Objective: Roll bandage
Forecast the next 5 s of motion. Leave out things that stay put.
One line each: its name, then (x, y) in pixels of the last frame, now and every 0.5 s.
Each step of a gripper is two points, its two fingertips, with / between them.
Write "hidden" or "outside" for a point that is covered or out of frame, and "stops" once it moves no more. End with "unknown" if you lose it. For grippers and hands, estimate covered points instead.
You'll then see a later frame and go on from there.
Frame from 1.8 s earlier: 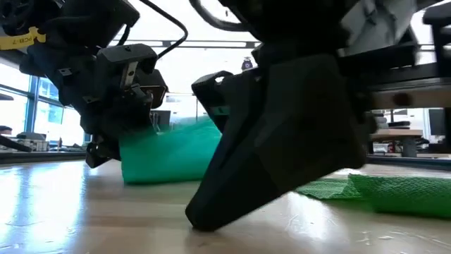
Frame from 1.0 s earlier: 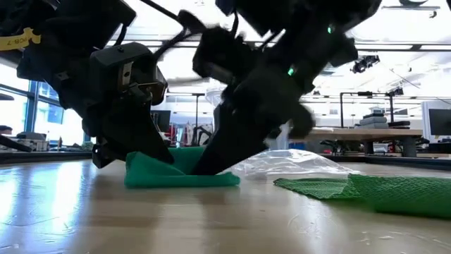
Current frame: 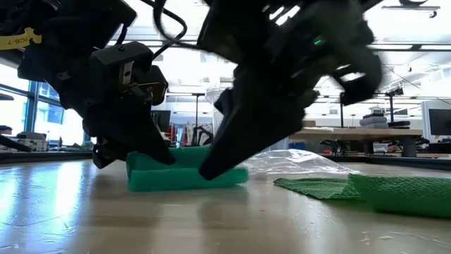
robot's right gripper: (201, 175)/(201, 175) (203, 162)/(203, 162) (202, 184)/(202, 184) (194, 154)/(194, 154) (198, 179)/(198, 179) (181, 169)/(181, 169) (186, 185)/(186, 185) (178, 178)/(178, 179) (176, 153)/(172, 156) (190, 170)/(189, 172) (196, 187)/(194, 186)

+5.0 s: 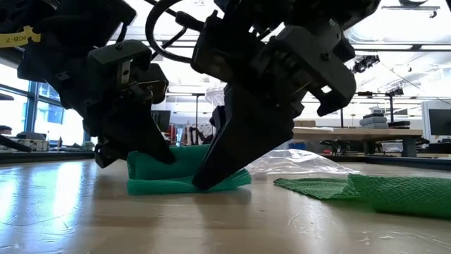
teal bandage roll: (185, 170) (185, 170) (185, 170) (183, 168) (182, 168) (184, 171) (185, 171) (181, 175) (182, 176) (181, 158) (180, 141)
robot's right gripper: (196, 187)/(194, 186) (194, 185)/(192, 184) (191, 184)/(189, 182) (189, 182)/(187, 180) (167, 159)/(167, 160) (179, 192)/(179, 192) (183, 203)/(182, 202) (194, 211)/(186, 207) (204, 223)/(196, 218) (207, 228)/(199, 220) (201, 172)/(201, 172)

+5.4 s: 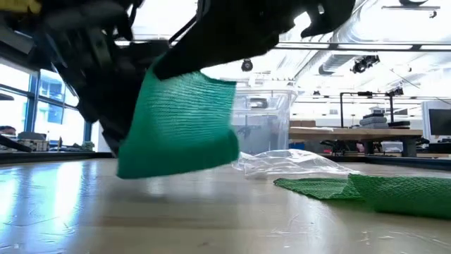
teal bandage roll: (180, 127) (158, 124) (150, 124) (144, 119) (145, 121) (150, 122) (158, 127) (170, 130) (185, 128) (192, 125) (187, 121)
robot's left gripper: (164, 150)/(163, 145) (156, 143)/(143, 125) (157, 138)/(136, 114) (103, 100)/(81, 87) (69, 166)/(44, 157) (96, 153)/(84, 150) (90, 156)/(66, 152) (101, 156)/(87, 153) (135, 153)/(131, 153) (174, 139)/(175, 137) (176, 141)/(176, 141)
robot's right gripper: (155, 75)/(155, 75) (157, 79)/(157, 79) (153, 73)/(153, 73) (139, 40)/(139, 40) (156, 70)/(156, 70) (160, 73)/(160, 73) (170, 84)/(170, 84) (179, 89)/(179, 89) (178, 87)/(178, 87) (178, 86)/(178, 86) (183, 38)/(183, 38)

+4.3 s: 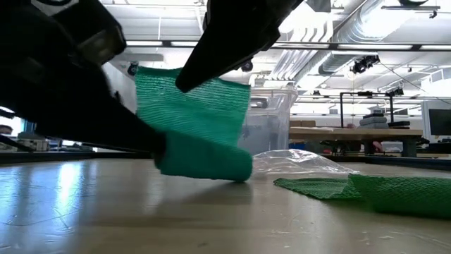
teal bandage roll: (194, 127) (189, 123) (184, 119) (179, 114) (144, 112) (136, 77) (122, 83) (90, 134) (59, 184) (46, 200) (44, 195)
robot's left gripper: (164, 138)/(163, 137) (178, 138)/(178, 137) (160, 160)/(160, 160) (121, 149)/(121, 149) (88, 113)/(88, 113) (47, 37)/(47, 37) outside (26, 3)/(26, 3) outside (14, 223)/(14, 223) (7, 217)/(7, 217)
robot's right gripper: (178, 86)/(178, 86) (180, 73)/(180, 73) (185, 23)/(185, 23) (162, 16)/(162, 16) (159, 116)/(159, 116) (161, 158)/(161, 158) (132, 131)/(133, 134) (184, 131)/(178, 128) (18, 64)/(27, 85) outside outside/(17, 134)

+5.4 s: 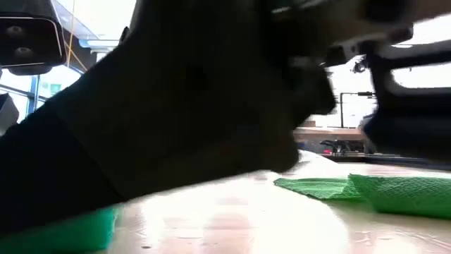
teal bandage roll: (39, 198) (48, 198) (58, 198) (63, 194) (68, 196) (79, 198) (120, 199) (144, 195) (140, 186) (133, 165) (141, 176)
robot's left gripper: (9, 215)/(9, 215) outside (15, 169)/outside outside outside outside (48, 197)/(37, 191) (123, 132)/(122, 124) (81, 65)/(72, 58) (95, 86)/(82, 77) (111, 95)/(99, 87)
robot's right gripper: outside outside outside (38, 206)/(47, 213) (48, 216)/(56, 223) (71, 224)/(91, 241) outside/(122, 29) (149, 211)/(147, 180) (138, 191)/(134, 185) (149, 139)/(129, 169) (132, 136)/(124, 164)

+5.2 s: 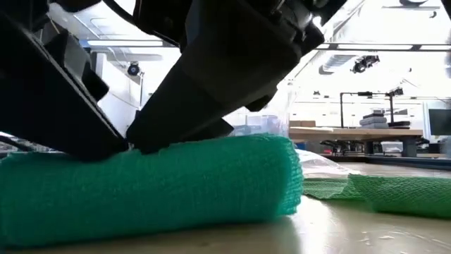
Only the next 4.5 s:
teal bandage roll: (148, 190) (151, 193) (160, 190) (193, 190) (233, 187) (244, 186) (247, 186) (249, 186) (247, 186) (266, 181)
robot's left gripper: (113, 157)/(104, 154) (115, 171)/(110, 165) (125, 42)/(118, 23) (34, 195)/(24, 190) (119, 189)/(117, 186) (117, 185)/(114, 182) (111, 138)/(107, 129) (120, 143)/(126, 105) (170, 144)/(192, 111) (201, 174)/(211, 167)
robot's right gripper: (132, 153)/(125, 175) (209, 88)/(195, 97) (358, 196)/(313, 179) (310, 194)/(282, 178) (303, 190)/(275, 168) (357, 151)/(325, 141) (229, 167)/(229, 168) (222, 168)/(222, 168) (214, 96)/(214, 97) (238, 84)/(238, 84)

